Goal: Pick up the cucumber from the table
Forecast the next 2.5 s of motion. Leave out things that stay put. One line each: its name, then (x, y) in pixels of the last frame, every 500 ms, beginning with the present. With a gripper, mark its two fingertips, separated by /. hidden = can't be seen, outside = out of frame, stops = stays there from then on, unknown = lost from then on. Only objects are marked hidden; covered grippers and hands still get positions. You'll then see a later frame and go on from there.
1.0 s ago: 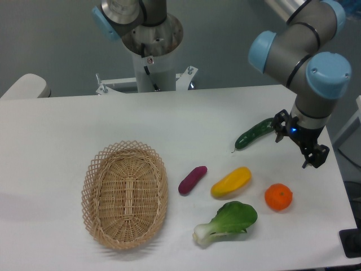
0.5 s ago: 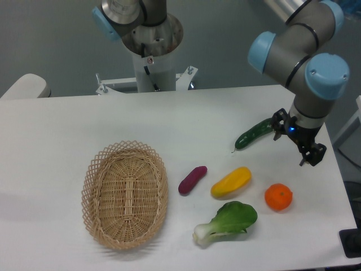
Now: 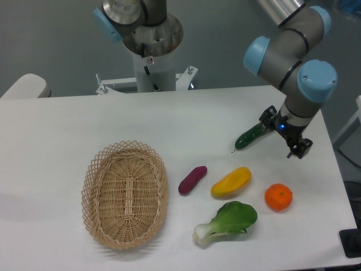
green cucumber: (256, 133) (256, 133) (256, 133) (256, 133) (258, 135) (265, 140)
gripper: (289, 154)/(267, 133) (277, 145)/(257, 125) (272, 142)/(252, 123) (269, 139)/(249, 121) (263, 133)/(258, 128) (275, 136)/(270, 132)

